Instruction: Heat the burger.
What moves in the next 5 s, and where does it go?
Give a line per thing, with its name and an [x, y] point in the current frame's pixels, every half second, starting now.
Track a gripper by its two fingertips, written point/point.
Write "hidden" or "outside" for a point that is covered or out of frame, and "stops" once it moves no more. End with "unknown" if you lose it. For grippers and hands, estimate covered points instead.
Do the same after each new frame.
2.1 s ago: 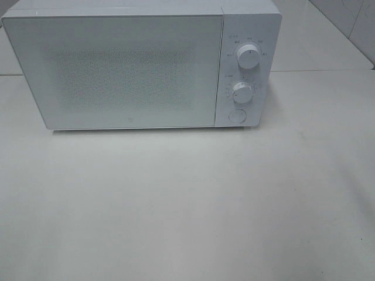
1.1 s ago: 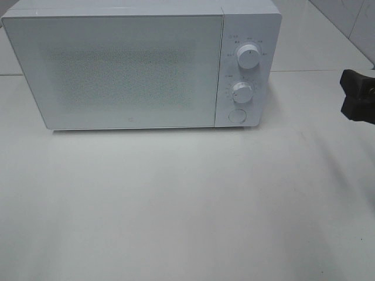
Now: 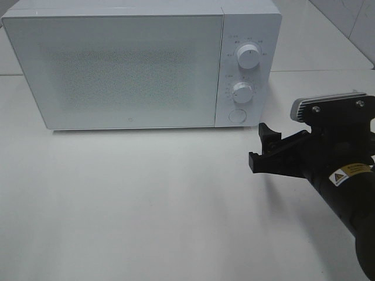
right gripper: [260, 125]/[264, 125] [257, 110]/[261, 110] [260, 101]/[264, 101] [271, 113]/[274, 117] [269, 125]/[270, 130] [256, 129]/[256, 133] [245, 120]/[246, 124] [239, 115]/[240, 119] [237, 114]/[237, 118] stops

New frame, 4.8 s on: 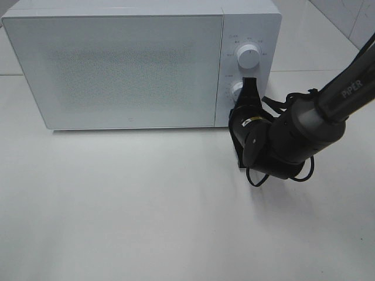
white microwave door: [120, 72] [120, 72] [101, 108] [60, 132] [34, 140] [28, 142] stops
right gripper: [236, 113]/[237, 117] [236, 112]/[236, 115] [234, 114]/[235, 117] [234, 114]/[235, 117] [237, 117]/[237, 120] [242, 124]/[243, 128] [238, 129]/[241, 132] [226, 146]/[229, 149] [249, 151]/[261, 149] [264, 153]/[276, 138] [274, 152]/[279, 120]

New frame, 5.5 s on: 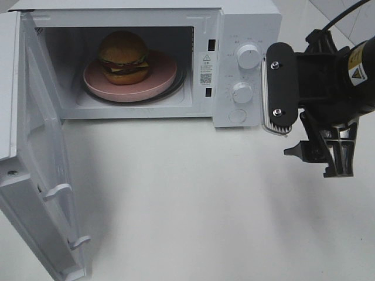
pink plate: [130, 76] [130, 76] [130, 76] [130, 76] [130, 76] [130, 76] [130, 76] [130, 76] [133, 78] [141, 80] [142, 84]
burger: [124, 58] [124, 58] [124, 58] [124, 58] [124, 58] [124, 58] [124, 58] [124, 58] [128, 59] [137, 59] [139, 64]
right gripper: [285, 152]/[281, 102] [259, 134]/[253, 83] [212, 127]/[204, 78] [173, 121]/[165, 73] [153, 114]/[145, 70] [139, 107]/[132, 67] [137, 108]/[131, 73] [141, 107]/[136, 78] [135, 100]/[134, 93] [139, 101]/[138, 95] [142, 106]/[141, 100]

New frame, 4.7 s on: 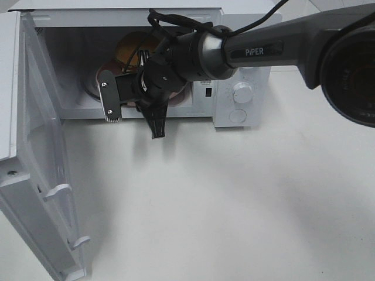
pink plate: [144, 80] [141, 87] [140, 92] [149, 101] [178, 118] [215, 132] [262, 142] [324, 140] [363, 132] hidden hidden
burger: [140, 59] [138, 67] [135, 70] [143, 76] [171, 91] [207, 103] [252, 112] [318, 110] [362, 104] hidden hidden
right gripper: [140, 101]/[139, 95] [144, 109]/[142, 104] [149, 117]/[148, 111] [166, 127]/[165, 120] [202, 145]/[200, 137] [246, 161]/[245, 153] [297, 172]/[296, 164] [350, 168]/[350, 160] [374, 161]/[374, 153] [374, 168]/[374, 161] [374, 176]/[374, 169]

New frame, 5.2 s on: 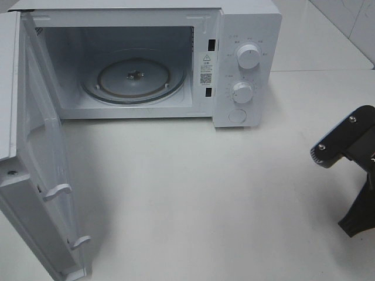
right gripper: [374, 179]/[374, 172] [374, 193]/[374, 186] [371, 207]/[374, 198] [353, 210]/[371, 192] [346, 202]/[368, 180] [352, 197]/[372, 174] outside outside outside outside outside

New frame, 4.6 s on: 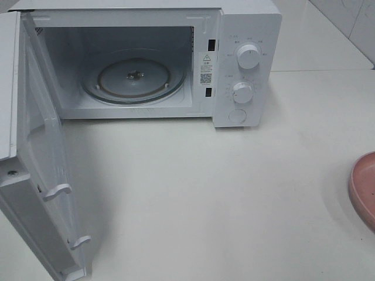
white microwave door: [28, 142] [28, 142] [28, 142] [28, 142] [28, 142] [28, 142] [28, 142] [28, 142] [28, 142] [58, 127] [107, 102]

